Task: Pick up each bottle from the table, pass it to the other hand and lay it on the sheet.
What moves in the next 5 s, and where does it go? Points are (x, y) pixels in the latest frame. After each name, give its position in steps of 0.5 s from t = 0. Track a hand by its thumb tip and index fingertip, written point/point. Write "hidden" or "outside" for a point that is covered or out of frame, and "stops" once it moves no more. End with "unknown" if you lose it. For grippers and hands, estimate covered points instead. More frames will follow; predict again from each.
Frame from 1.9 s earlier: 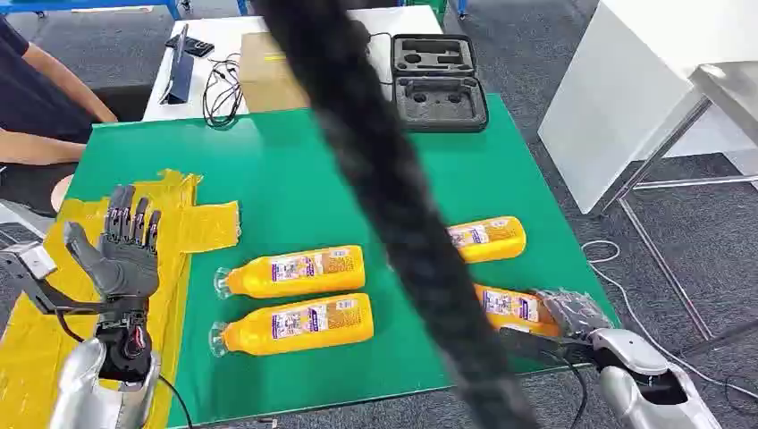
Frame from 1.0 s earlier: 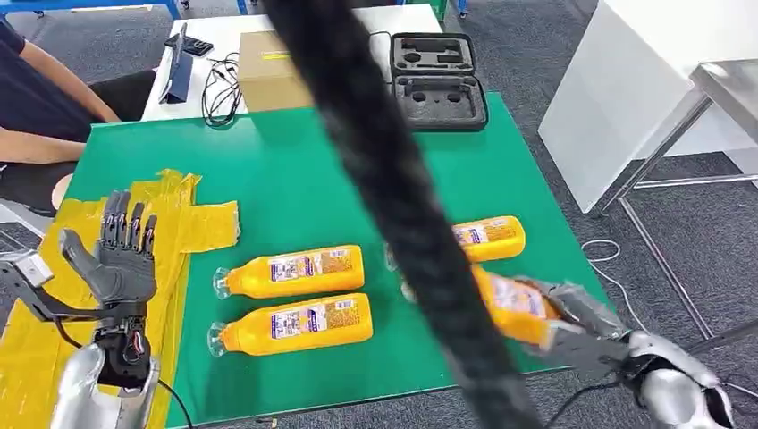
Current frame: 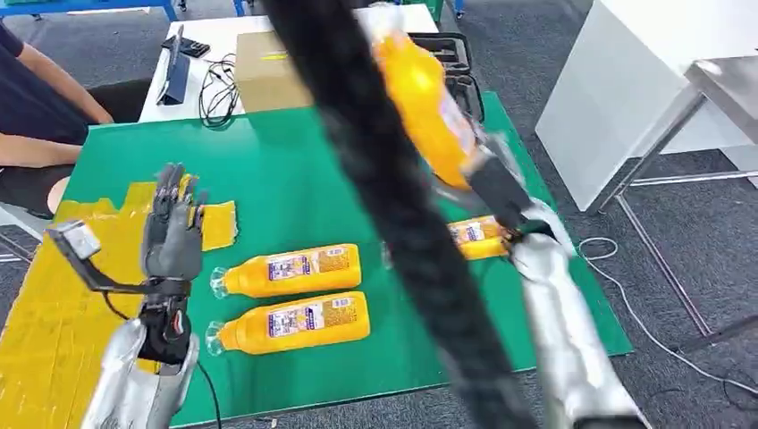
orange juice bottle: (424, 104) (311, 112) (237, 135) (213, 175) (178, 203) (162, 218) (156, 222) (138, 222) (120, 222) (87, 219) (51, 203)
left robot hand: (178, 206)/(168, 165) (208, 196)/(185, 151) (226, 189)/(193, 147) (221, 192)/(185, 157) (209, 205)/(173, 164) (198, 212)/(168, 176) (187, 214)/(163, 187) (166, 209)/(139, 186) (146, 204)/(114, 184) (119, 204)/(84, 191) (74, 221)/(33, 199)
right robot hand: (436, 187)/(464, 121) (346, 190)/(365, 122) (283, 201)/(298, 140) (261, 226)/(274, 172) (237, 253)/(243, 188) (226, 264)/(228, 198) (231, 260)/(230, 200) (261, 234)/(263, 179) (291, 209)/(295, 159) (321, 190)/(321, 147) (330, 190)/(325, 150)

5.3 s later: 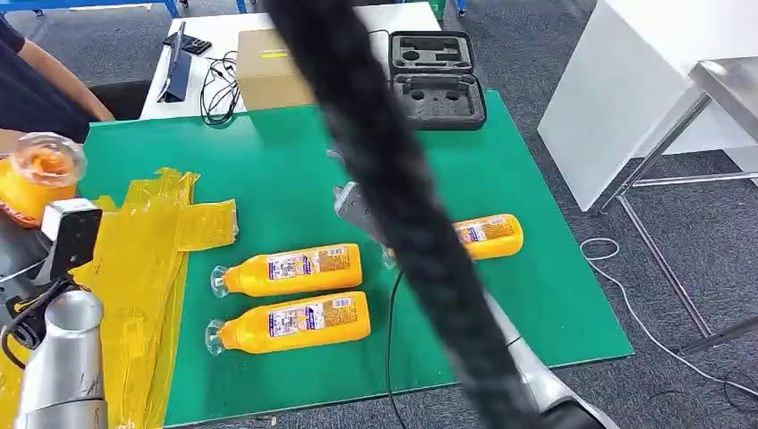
orange juice bottle: (28, 194) (77, 225) (126, 255) (146, 263) (159, 266) (155, 266) (154, 265) (155, 264) (154, 264) (153, 261) (153, 224)
left robot hand: (47, 231)/(2, 204) (115, 238)/(69, 214) (182, 244)/(136, 224) (192, 260)/(159, 229) (188, 278)/(171, 233) (173, 267)/(143, 229) (133, 250)/(101, 228) (70, 252)/(73, 238) (50, 252)/(72, 239) (58, 248)/(80, 233) (62, 245)/(85, 229)
right robot hand: (336, 191)/(328, 152) (332, 202)/(319, 161) (327, 212)/(310, 171) (323, 218)/(306, 176) (320, 223)/(303, 181) (315, 231)/(299, 189) (311, 249)/(296, 204) (306, 308)/(315, 245) (318, 352)/(324, 280) (326, 366)/(320, 293) (327, 366)/(321, 294)
human hand on the left: outside outside outside outside outside outside outside (95, 128)/(100, 137) (100, 164)/(107, 177) (94, 221)/(101, 244) (99, 215)/(105, 240)

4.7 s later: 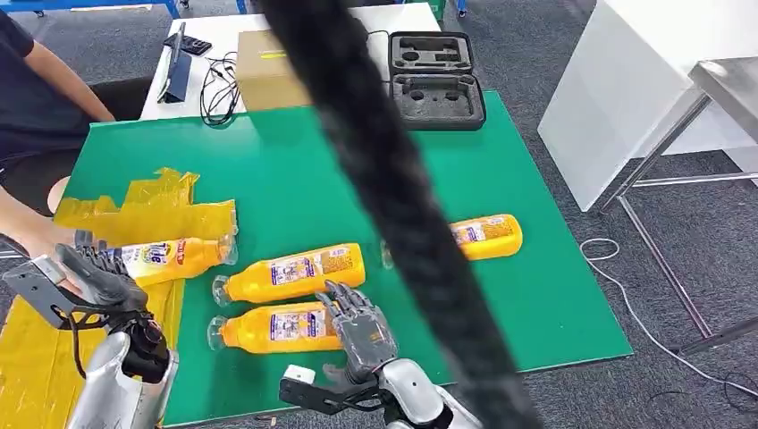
orange juice bottle: (153, 260) (154, 201) (154, 142) (155, 95) stops
orange juice bottle: (294, 327) (294, 326) (295, 325) (294, 322) (289, 316) (284, 309) (282, 283) (284, 223) (284, 162) (282, 145) (206, 204)
left robot hand: (59, 247)/(82, 231) (64, 244)/(87, 227) (69, 241)/(93, 223) (74, 239)/(97, 220) (74, 238)/(99, 219) (74, 237)/(100, 218) (79, 238)/(106, 219) (117, 231)/(137, 214) (189, 211)/(181, 200) (230, 217)/(207, 188) (230, 210)/(193, 204)
right robot hand: (324, 369)/(319, 294) (328, 363)/(323, 294) (332, 358)/(327, 295) (334, 353)/(330, 294) (329, 348)/(329, 290) (324, 343)/(328, 285) (334, 324)/(332, 259) (345, 278)/(344, 211) (339, 228)/(353, 168) (322, 204)/(341, 152) (261, 261)/(276, 196)
human hand on the left: (88, 243)/(95, 270) (106, 196)/(112, 219) (125, 150)/(129, 169) (136, 110)/(139, 124) (117, 95)/(122, 103) (98, 80)/(106, 83) (118, 93)/(133, 104) (127, 99)/(144, 114) (104, 85)/(117, 91) outside outside

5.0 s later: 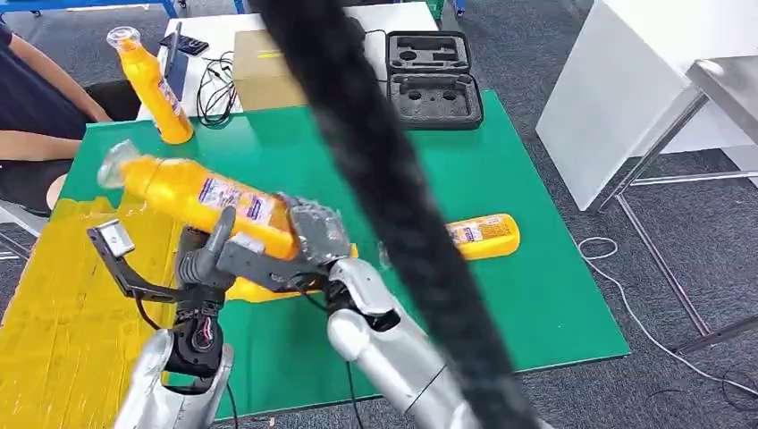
orange juice bottle: (206, 204) (180, 219) (175, 226) (170, 233) (167, 233) (164, 230) (119, 234) (77, 231) (58, 218) (79, 235) (110, 258)
left robot hand: (230, 210)/(193, 204) (219, 211)/(195, 186) (210, 214)/(189, 192) (200, 218)/(183, 199) (193, 216)/(178, 200) (188, 211)/(172, 195) (143, 212)/(116, 199) (105, 223)/(59, 197) (89, 240)/(24, 185) (115, 254)/(57, 201) (151, 267)/(108, 223)
right robot hand: (261, 261)/(276, 196) (243, 275)/(252, 210) (238, 281)/(246, 217) (234, 288)/(240, 224) (234, 295)/(235, 223) (235, 297)/(235, 220) (254, 282)/(258, 215) (268, 273)/(272, 213) (270, 275)/(271, 214) (264, 277)/(266, 217) (257, 280)/(259, 219)

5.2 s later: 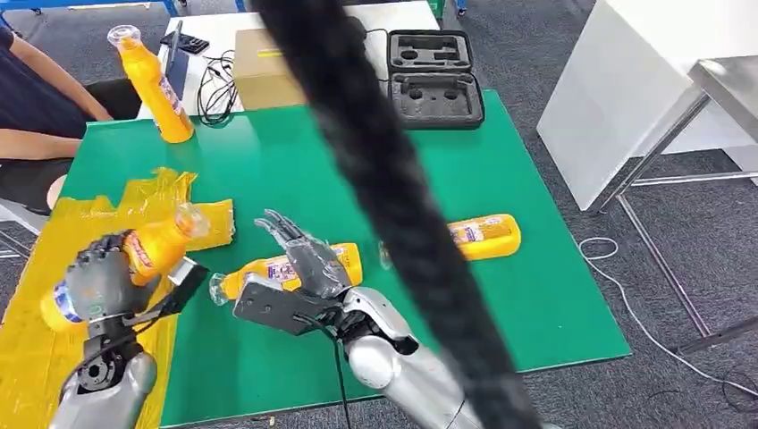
orange juice bottle: (122, 268) (140, 284) (158, 295) (158, 284) (150, 256) (149, 268) (150, 281) (152, 242) (148, 165) (146, 118) (146, 118)
left robot hand: (166, 273)/(128, 232) (173, 299)/(149, 249) (185, 313)/(167, 257) (183, 307)/(155, 245) (136, 282)/(95, 255) (52, 268)/(61, 251) (34, 261)/(55, 238) (36, 259)/(64, 230) (49, 252)/(79, 222) (60, 246)/(90, 216) (66, 244)/(96, 213)
right robot hand: (255, 281)/(256, 220) (250, 288)/(249, 226) (249, 292)/(246, 229) (252, 294)/(251, 232) (259, 288)/(262, 228) (277, 270)/(287, 210) (298, 262)/(310, 205) (314, 268)/(328, 211) (323, 281)/(337, 229) (326, 288)/(341, 240) (322, 290)/(337, 241)
human hand on the left: outside outside outside outside outside (78, 118)/(90, 127) (86, 232)/(92, 252) (93, 232)/(99, 260) (124, 171)/(140, 199) (126, 122)/(144, 144) (92, 97)/(104, 107)

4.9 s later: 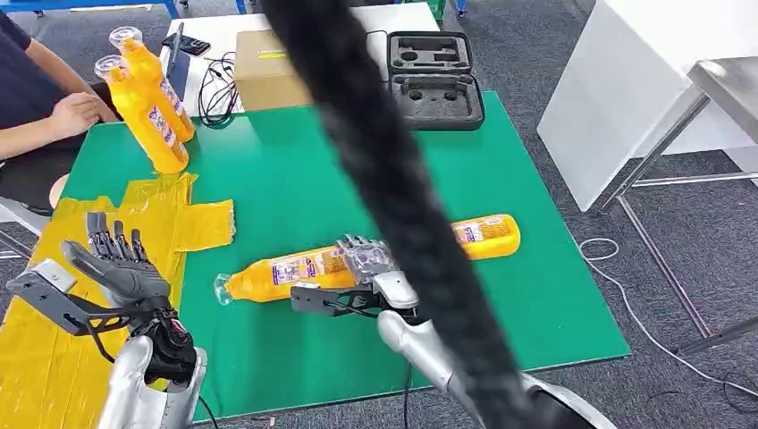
left robot hand: (65, 244)/(95, 213) (68, 241)/(99, 211) (70, 240)/(100, 210) (71, 239)/(102, 209) (79, 233)/(109, 204) (82, 228)/(113, 200) (85, 228)/(115, 199) (86, 230)/(115, 202) (84, 236)/(113, 207) stops
right robot hand: (322, 289)/(338, 242) (320, 293)/(337, 240) (320, 295)/(335, 241) (320, 296)/(335, 242) (320, 299)/(332, 245) (321, 301)/(332, 244) (320, 301)/(332, 245) (315, 303)/(329, 246) (308, 308)/(324, 248) (307, 311)/(323, 251) (304, 313)/(320, 254)
human hand on the right: outside (92, 108)/(104, 105) (62, 87)/(73, 89) (55, 81)/(66, 83) (50, 76)/(59, 81) (51, 78)/(59, 82) outside outside outside outside outside

